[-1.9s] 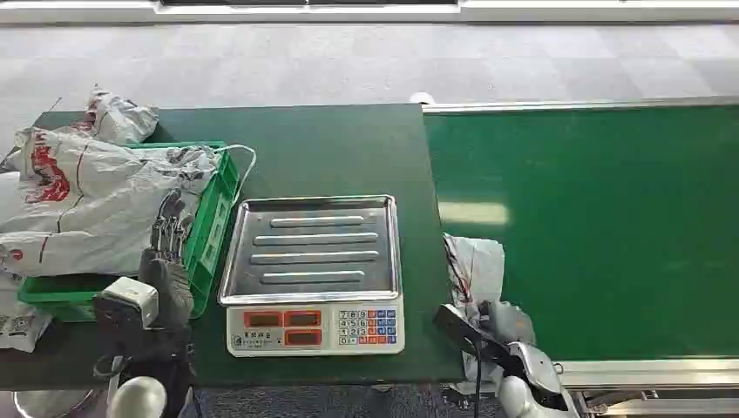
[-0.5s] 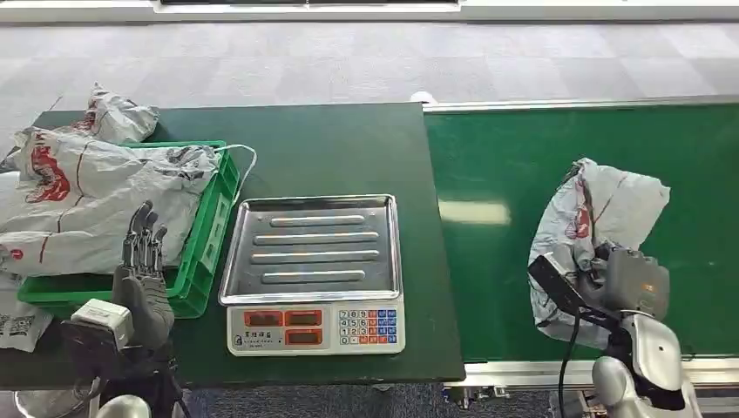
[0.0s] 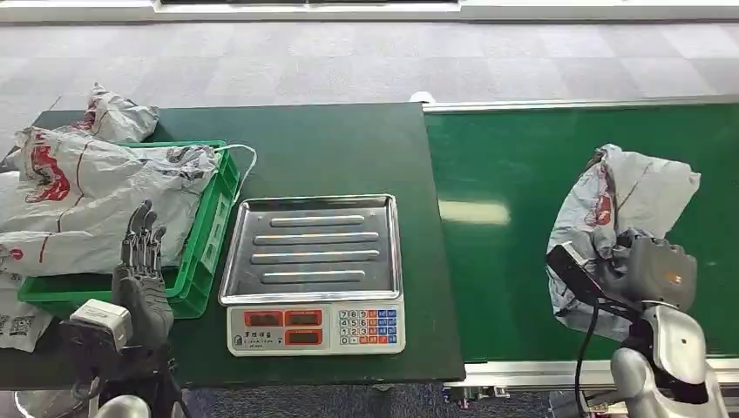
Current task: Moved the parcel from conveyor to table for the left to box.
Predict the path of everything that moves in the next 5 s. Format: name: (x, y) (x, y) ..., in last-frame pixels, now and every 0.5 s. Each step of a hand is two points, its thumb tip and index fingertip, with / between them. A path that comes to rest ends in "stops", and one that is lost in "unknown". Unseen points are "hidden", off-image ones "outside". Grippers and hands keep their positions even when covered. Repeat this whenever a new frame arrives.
grey plastic parcel with red print: (618, 237) (637, 219) (518, 116) (439, 91) (388, 118) (337, 145) (323, 157) (317, 166) (315, 170) (308, 178) (306, 185)
left hand: (120, 269)/(148, 202) (118, 268)/(146, 201) (119, 256)/(143, 189) (127, 248)/(150, 179) (139, 242)/(163, 172) (151, 236)/(176, 165) (157, 233)/(182, 163) (160, 231)/(187, 161) (162, 230)/(188, 161) (168, 222)/(194, 152) (172, 214)/(199, 143)
right hand: (603, 263)/(621, 239) (621, 247)/(639, 222) (521, 139)/(532, 112) (454, 107)/(459, 81) (408, 127)/(409, 101) (362, 146)/(359, 122) (349, 155)/(344, 131) (343, 161)/(338, 138) (341, 164)/(336, 141) (332, 167)/(326, 145) (325, 169)/(319, 146)

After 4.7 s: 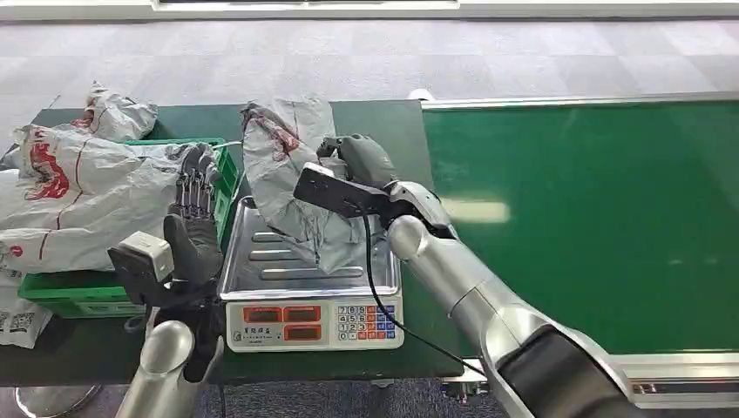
grey plastic parcel with red print: (304, 184) (307, 186) (311, 188) (324, 215) (327, 224) stops
left hand: (172, 217)/(199, 146) (172, 212)/(200, 141) (172, 207)/(201, 136) (176, 206)/(204, 138) (179, 207)/(207, 139) (181, 208)/(209, 140) (179, 211)/(202, 142) (169, 223)/(188, 152) (155, 240)/(170, 164) (167, 231)/(170, 151) (195, 192)/(182, 117)
right hand: (326, 170)/(320, 148) (324, 169)/(319, 145) (322, 169)/(318, 143) (327, 172)/(320, 118) (328, 170)/(322, 115) (332, 162)/(330, 107) (347, 137)/(355, 75) (379, 133)/(406, 65) (417, 150)/(468, 76) (449, 188)/(526, 120) (470, 221)/(561, 158)

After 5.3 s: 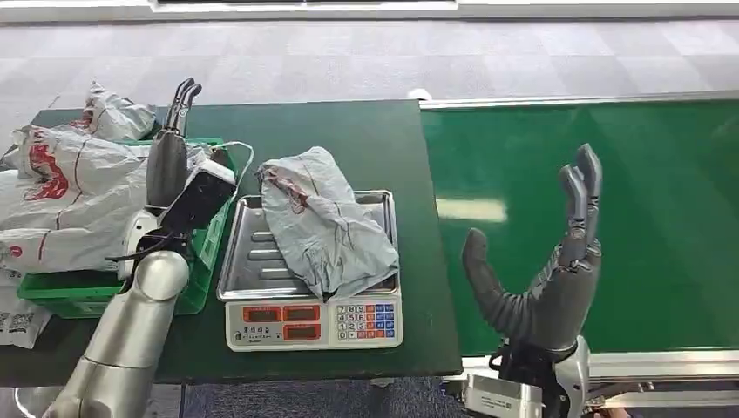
grey plastic parcel with red print: (327, 224) (327, 224) (327, 224) (327, 225) (333, 230) (332, 233) (327, 234) (322, 230) (290, 171) (245, 107) (208, 85)
left hand: (217, 154)/(200, 85) (250, 151)/(260, 87) (273, 170)/(303, 116) (297, 225)/(331, 188) (312, 246)/(345, 212) (321, 253)/(337, 226) (323, 254)/(332, 232) (319, 249)/(327, 227) (296, 199)/(301, 172) (255, 139)/(264, 109) (222, 117)/(232, 84)
right hand: (475, 230)/(567, 167) (478, 237)/(568, 174) (476, 231)/(565, 164) (478, 226)/(569, 157) (473, 227)/(562, 157) (467, 228)/(554, 157) (465, 230)/(549, 159) (464, 234)/(546, 163) (472, 244)/(558, 176) (477, 251)/(561, 182) (477, 253)/(558, 185)

